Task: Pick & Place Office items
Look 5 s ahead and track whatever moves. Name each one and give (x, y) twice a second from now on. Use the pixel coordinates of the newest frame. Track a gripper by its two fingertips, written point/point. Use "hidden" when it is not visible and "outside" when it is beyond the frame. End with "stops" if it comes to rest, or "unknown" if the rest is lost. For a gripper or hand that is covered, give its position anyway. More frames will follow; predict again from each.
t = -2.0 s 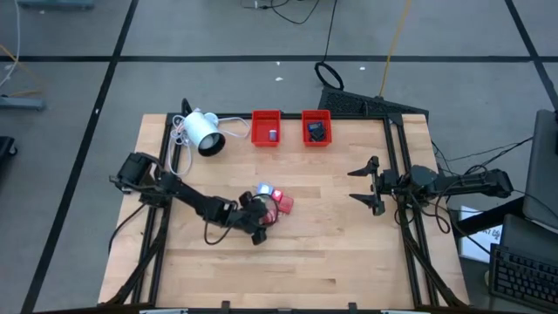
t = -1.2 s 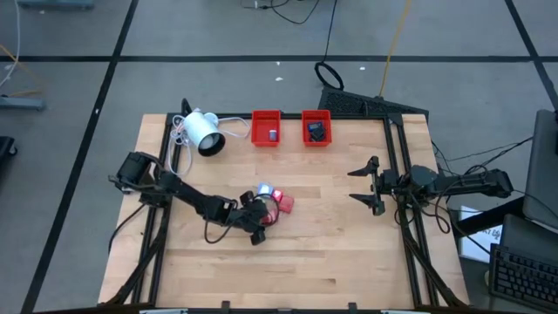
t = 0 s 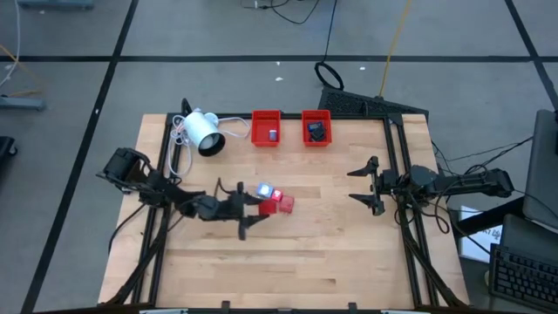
large red block: (268, 208) (271, 186) (274, 165) (274, 146) (266, 132) (265, 124) (284, 151) (294, 180) (295, 185) (294, 190) (294, 191)
robot's left gripper: (268, 203)/(269, 216) (255, 188)/(260, 197) (269, 153)/(275, 160) (270, 142)/(277, 150) (259, 117)/(269, 122) (256, 117)/(265, 121) (286, 151)/(291, 161) (295, 179)/(295, 191) (296, 185)/(294, 197) stops
robot's right gripper: (348, 196)/(347, 177) (348, 196)/(347, 177) (348, 196)/(347, 177) (348, 196)/(347, 177) (348, 196)/(347, 177) (348, 196)/(347, 177) (348, 196)/(347, 177) (349, 195)/(347, 176) (353, 193)/(349, 176) (341, 193)/(338, 175) (304, 197)/(304, 176)

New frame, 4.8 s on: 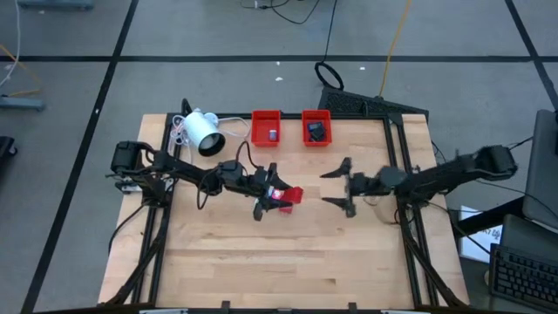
large red block: (293, 194) (295, 188) (295, 187) (295, 183) (300, 186) (307, 192) (311, 202) (312, 217) (306, 222) (304, 211) (309, 192)
robot's left gripper: (296, 190)/(292, 203) (296, 183)/(295, 196) (296, 182)/(295, 195) (296, 177)/(296, 190) (295, 178)/(295, 194) (295, 177)/(299, 190) (300, 183)/(302, 198) (305, 202)/(299, 220) (305, 208)/(298, 225) (304, 198)/(299, 216) (307, 177)/(309, 193)
robot's right gripper: (321, 197)/(320, 177) (295, 199)/(294, 179) (291, 198)/(290, 180) (293, 190)/(294, 175) (294, 190)/(295, 177) (306, 199)/(306, 187) (307, 201)/(307, 189) (312, 225)/(307, 214) (307, 228)/(302, 217) (298, 219)/(294, 207) (309, 197)/(307, 183)

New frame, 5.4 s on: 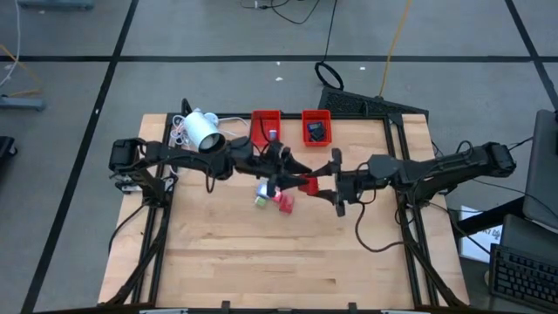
large red block: (309, 185) (310, 193) (307, 188) (303, 162) (302, 152) (302, 160) (308, 164) (307, 182) (297, 186) stops
robot's left gripper: (312, 174)/(309, 184) (311, 179)/(308, 191) (306, 188)/(303, 202) (294, 158)/(298, 171) (292, 162)/(294, 174) (291, 159)/(294, 170) (293, 161)/(296, 174) (297, 173)/(297, 187) (295, 175)/(296, 195) (296, 172)/(297, 192) (297, 177)/(297, 192)
robot's right gripper: (308, 188)/(307, 174) (310, 199)/(307, 184) (304, 205)/(301, 192) (297, 167)/(301, 155) (302, 143)/(309, 132) (301, 162)/(304, 150) (308, 168)/(309, 154) (306, 188)/(305, 175) (296, 192)/(295, 179) stops

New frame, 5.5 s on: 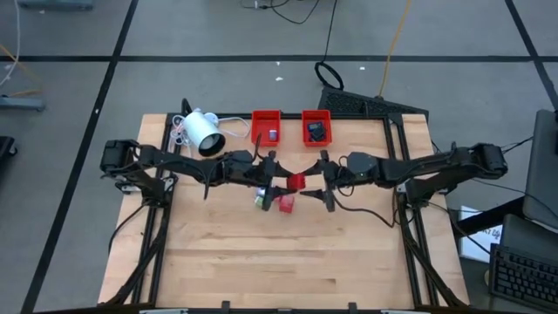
large red block: (296, 181) (299, 174) (302, 176) (304, 177) (303, 175) (302, 173) (302, 173) (302, 171) (302, 174) stops
robot's right gripper: (301, 195)/(300, 179) (307, 189)/(306, 174) (307, 189)/(307, 174) (303, 187)/(303, 171) (306, 185)/(306, 169) (306, 184)/(307, 168) (300, 189)/(300, 172) (300, 182)/(302, 166) (300, 185)/(303, 164) (301, 182)/(304, 161) (301, 180)/(303, 166)

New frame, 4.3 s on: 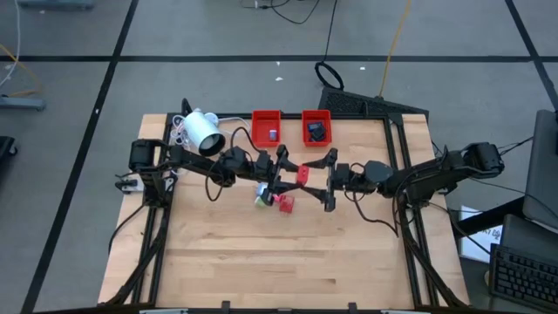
large red block: (303, 174) (302, 173) (297, 182) (292, 192) (311, 202) (325, 207) stops
blue block: (264, 190) (264, 190) (262, 190) (261, 189) (254, 187) stops
robot's left gripper: (305, 174)/(301, 187) (305, 172)/(302, 186) (306, 171)/(302, 188) (303, 163)/(300, 181) (297, 161)/(297, 179) (294, 167)/(294, 185) stops
robot's right gripper: (301, 184)/(303, 163) (301, 181)/(303, 164) (301, 181)/(302, 167) (301, 180)/(301, 171) (300, 184)/(300, 184) (325, 213)/(324, 200) (332, 211)/(331, 198) (331, 216)/(329, 202) (334, 213)/(332, 203) (331, 210)/(331, 208) (331, 209)/(330, 208)

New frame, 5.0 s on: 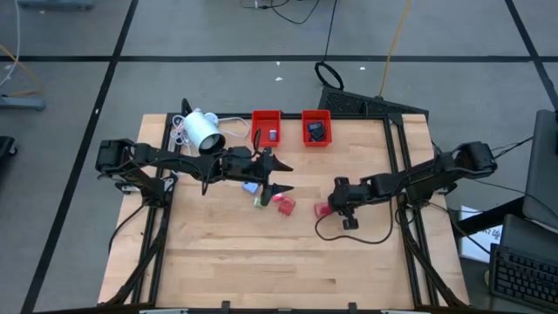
large red block: (323, 210) (317, 195) (312, 179) hidden hidden hidden (303, 187) (298, 176) (289, 157) (272, 134) (262, 127)
robot's left gripper: (293, 169)/(294, 187) (293, 171)/(295, 186) (295, 168)/(299, 179) (295, 171)/(297, 185) (301, 176)/(300, 195) (310, 182)/(308, 200) (306, 178)/(306, 196) (305, 179)/(305, 192) (293, 154)/(296, 166) (271, 127)/(277, 135) (260, 125)/(268, 129)
robot's right gripper: (331, 209)/(330, 208) (322, 190)/(321, 188) (316, 172)/(316, 170) (315, 185)/(315, 183) (313, 190)/(313, 188) (311, 191)/(311, 189) (310, 190)/(310, 188) (310, 190)/(310, 187) (316, 188)/(317, 181) (313, 184)/(314, 178) (312, 182)/(314, 176)

